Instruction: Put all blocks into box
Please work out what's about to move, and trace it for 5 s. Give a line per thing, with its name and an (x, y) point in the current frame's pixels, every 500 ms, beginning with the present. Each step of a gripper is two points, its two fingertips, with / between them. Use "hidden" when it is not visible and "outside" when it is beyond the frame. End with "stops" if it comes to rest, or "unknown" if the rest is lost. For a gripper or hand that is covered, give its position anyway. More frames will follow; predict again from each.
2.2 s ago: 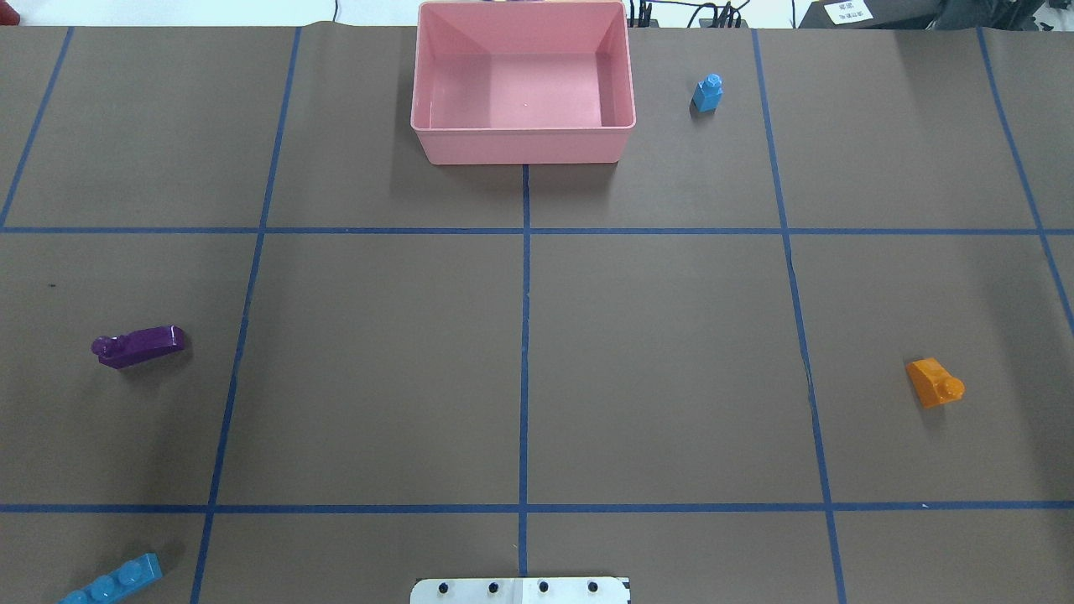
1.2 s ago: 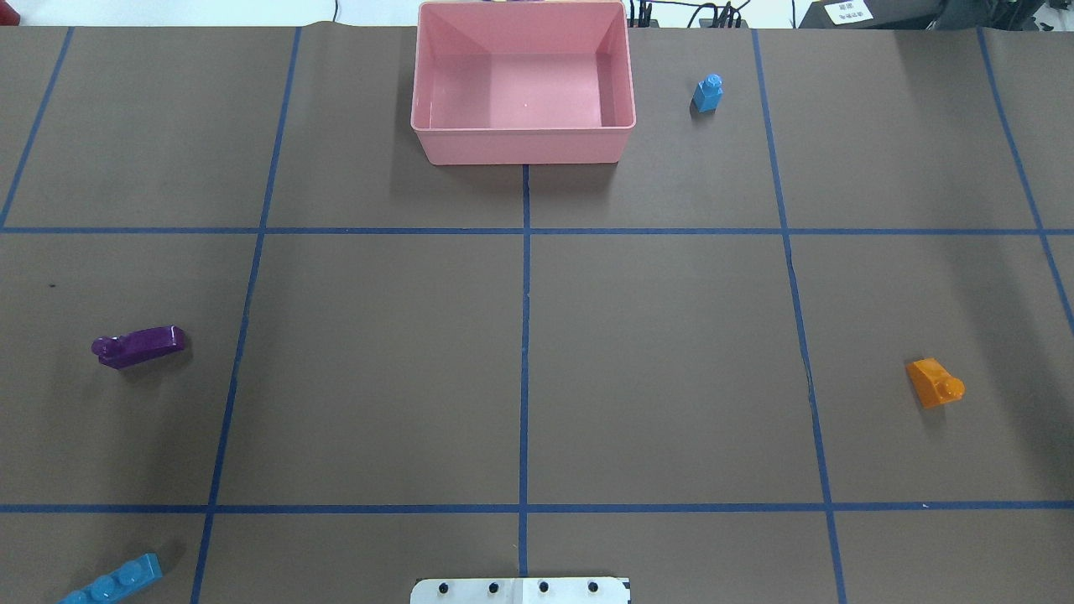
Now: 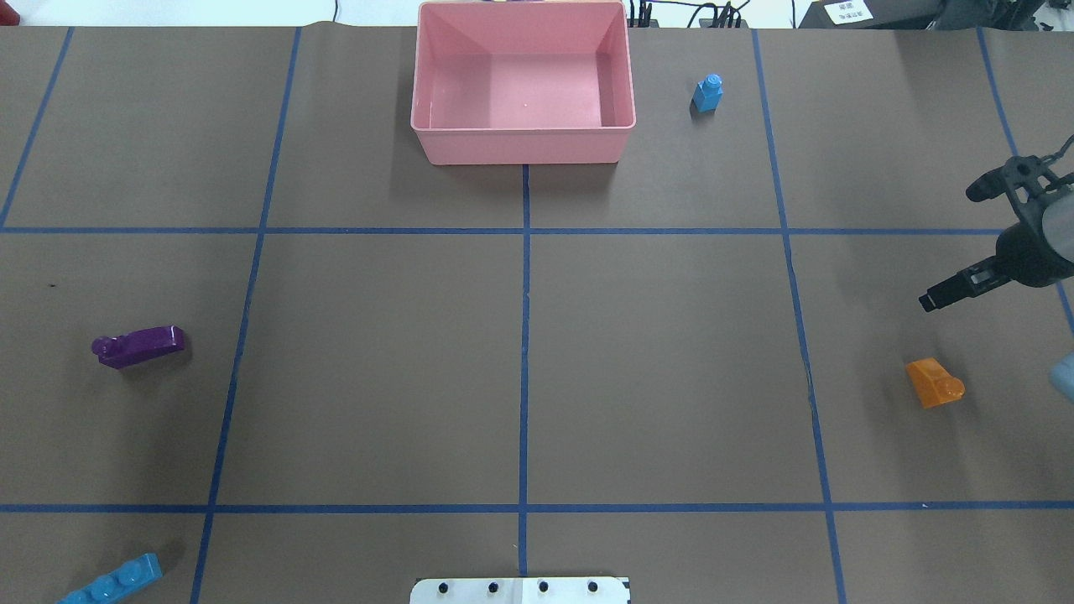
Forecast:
orange block: (935, 381) (935, 381) (935, 381) (940, 372) (947, 360) (964, 322) (942, 229) (901, 151) (858, 95) (835, 55) (829, 32)
robot's left gripper: outside outside outside outside outside outside (30, 235)/(71, 269) (93, 273)/(124, 319) (110, 306)/(136, 353) (110, 318)/(136, 364) (118, 334)/(142, 380)
robot's right gripper: (923, 301)/(973, 280) (894, 350)/(945, 331) (912, 383)/(963, 366) (916, 396)/(961, 383) (921, 399)/(941, 394) (951, 344)/(972, 339) (932, 247)/(954, 243) (883, 174)/(904, 169) (838, 120)/(860, 116) (801, 69)/(823, 65) (790, 38)/(814, 34)

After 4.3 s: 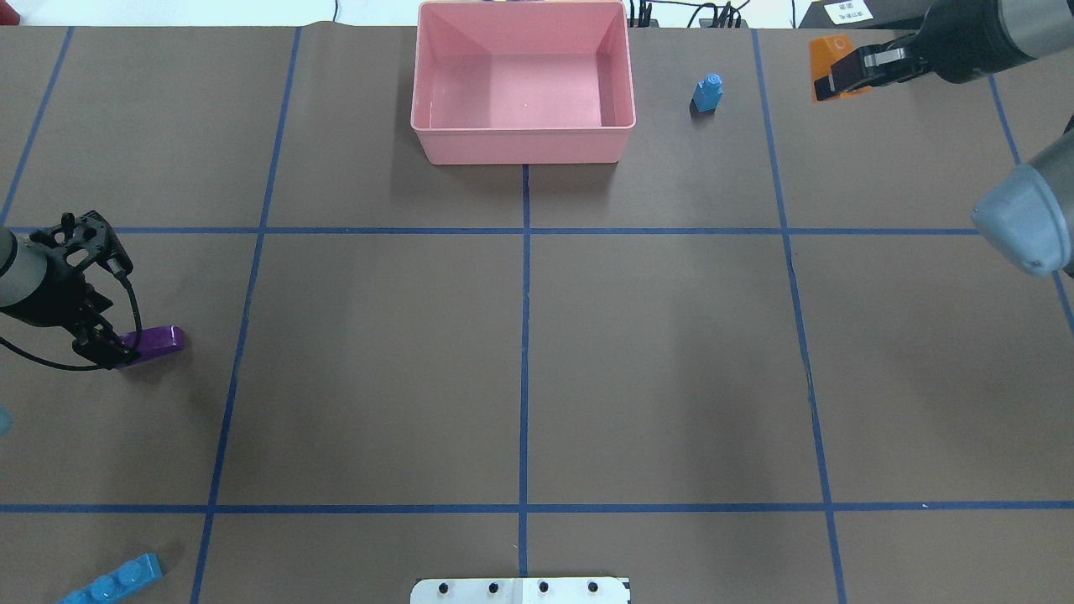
orange block: (837, 67) (832, 43) (827, 20) hidden hidden (564, 7) (538, 68) (524, 104) stops
purple block: (139, 346) (141, 346) (142, 347) (146, 340) (152, 326) (152, 303) (173, 240) (222, 175) (312, 108) (402, 41) (448, 25)
robot's left gripper: (110, 312)/(136, 359) (116, 329)/(140, 375) (120, 339)/(141, 380) (134, 351)/(144, 367) (150, 346)/(162, 361) (137, 316)/(150, 330) (150, 256)/(165, 267) (211, 186)/(229, 192) (305, 82)/(328, 81) (392, 28)/(415, 25) (460, 35)/(483, 34)
robot's right gripper: (815, 90)/(838, 86) (792, 52)/(814, 48) (795, 26)/(818, 22) outside outside (546, 17)/(568, 12) (519, 46)/(546, 39) (530, 17)/(595, 8) (659, 22)/(723, 10) (726, 39)/(783, 26) (697, 66)/(751, 54)

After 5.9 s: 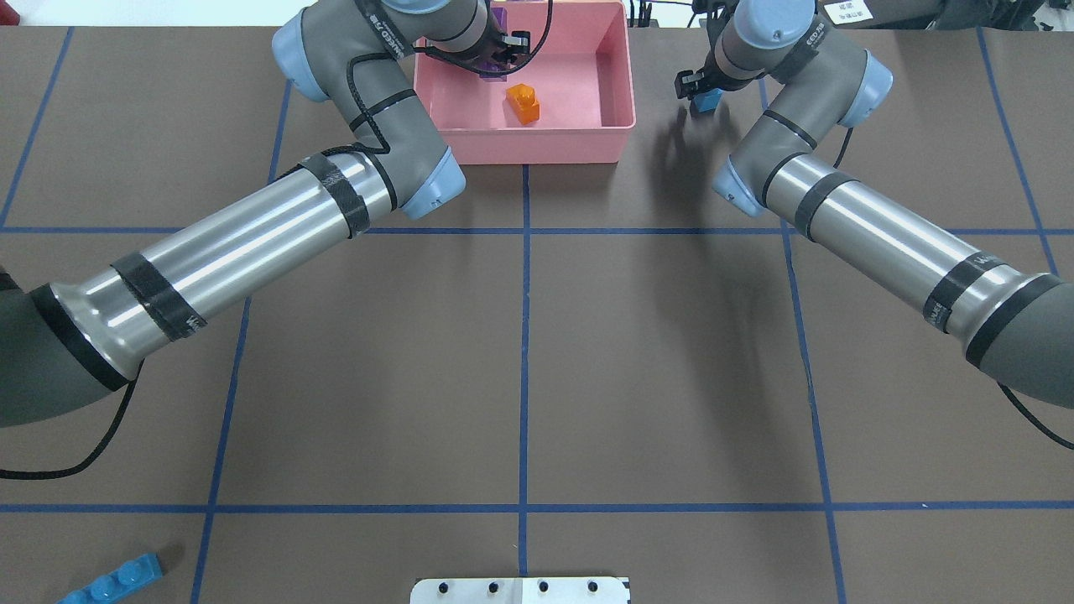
purple block: (493, 42) (486, 73) (480, 103) stops
small blue block: (708, 94) (710, 57) (711, 21) (650, 7) (581, 3) (561, 62) hidden (607, 82) stops
robot's left gripper: (484, 66)/(506, 66) (486, 48)/(539, 45) (470, 24)/(532, 14) (351, 4)/outside (167, 119)/(231, 127) (99, 301)/(160, 322) (82, 439)/(136, 475) (74, 522)/(120, 569) (68, 558)/outside (67, 571)/outside (73, 574)/outside
robot's right gripper: (688, 93)/(734, 81) (694, 86)/(713, 81) (696, 28)/(716, 25) outside outside (544, 7)/(576, 4) outside outside outside (718, 10)/outside (826, 15)/outside

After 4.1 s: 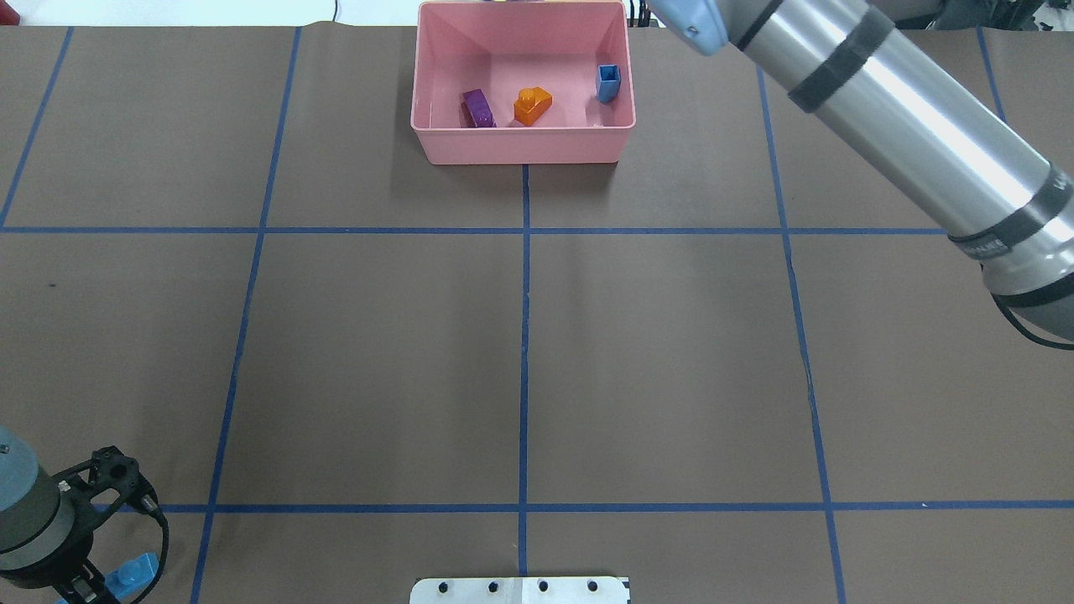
long blue block: (111, 582) (112, 584) (112, 585) (114, 590) (117, 595) (101, 532) (119, 412) (177, 291) (234, 209) (250, 189) (254, 182)
robot's left gripper: (67, 562)/outside (68, 573)/outside (74, 575)/outside (93, 602)/outside outside (88, 548)/(112, 558) (104, 429)/(130, 434) (166, 291)/(192, 291) (226, 221)/(252, 221) (247, 199)/(272, 198) (246, 193)/(271, 194)
robot's right gripper: outside (747, 16)/outside (837, 14)/outside (887, 41)/(962, 7) (944, 92)/(1016, 58) (1007, 211)/(1068, 183) (1066, 316)/outside outside outside outside outside

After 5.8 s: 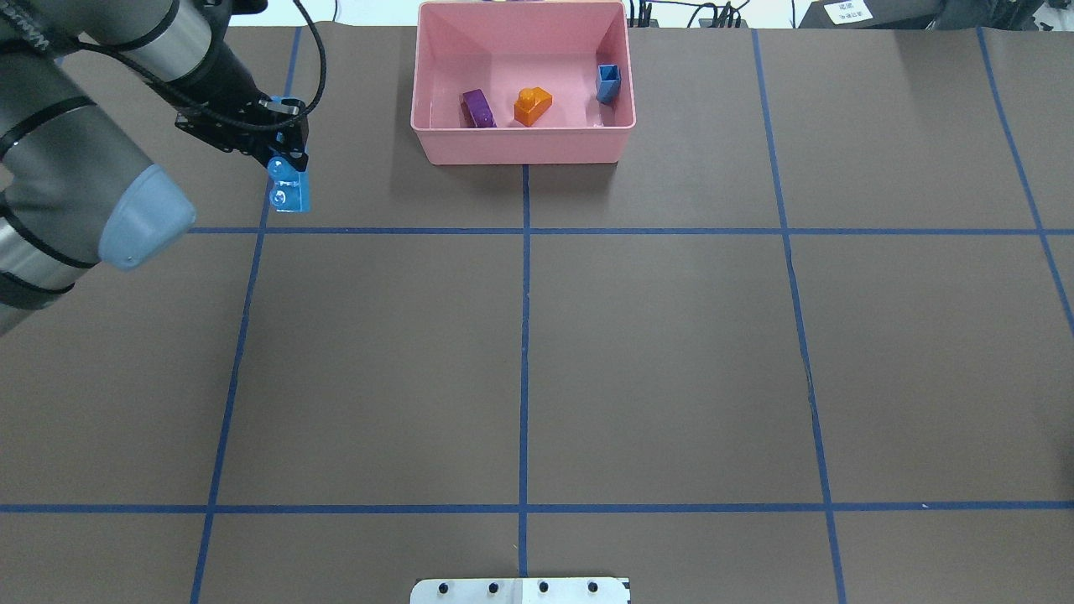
long blue block: (289, 156) (374, 90) (446, 35) (479, 27) (494, 64) (507, 99) stops
green block: hidden hidden hidden hidden hidden hidden (886, 65) (738, 31) (626, 24) (605, 79) (592, 113)
robot's left gripper: (278, 167)/(303, 167) (364, 98)/(390, 95) (435, 41)/(460, 34) (468, 33)/(491, 26) (465, 26)/(506, 14) outside (231, 25)/(306, 28) (95, 80)/(170, 98) (66, 99)/(140, 119) (45, 106)/(120, 128) (16, 133)/(90, 158)
robot's right gripper: outside outside outside outside outside outside (886, 45)/(913, 38) outside outside outside outside

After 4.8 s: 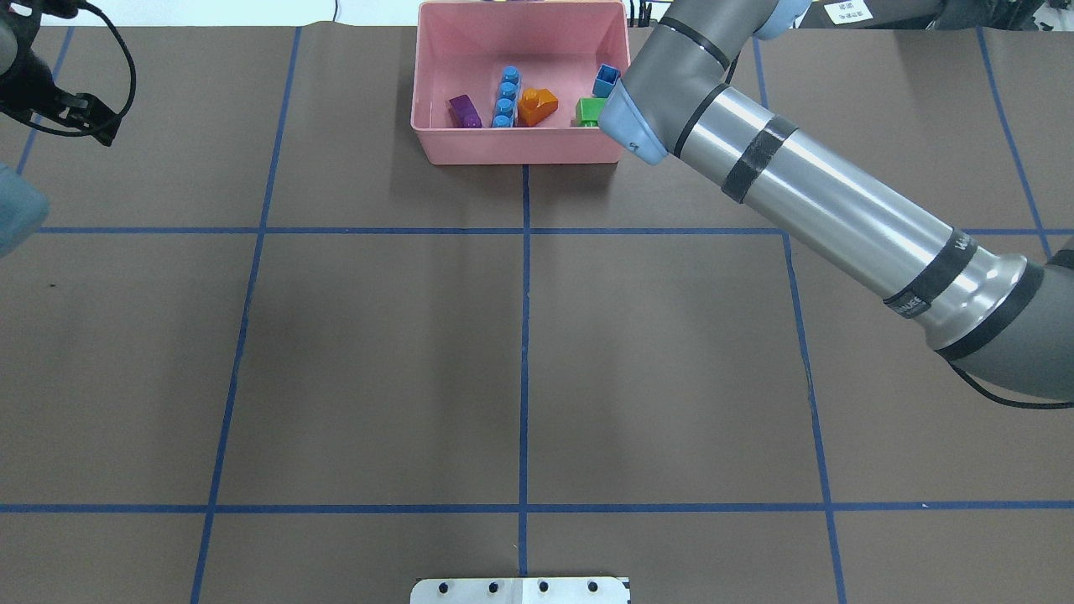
robot's left gripper: (34, 119)/(109, 141) outside/(55, 178) outside outside outside outside outside stops
robot's right gripper: outside (637, 16)/(704, 12) (847, 94)/(909, 70) (1016, 142)/outside outside outside outside outside stops

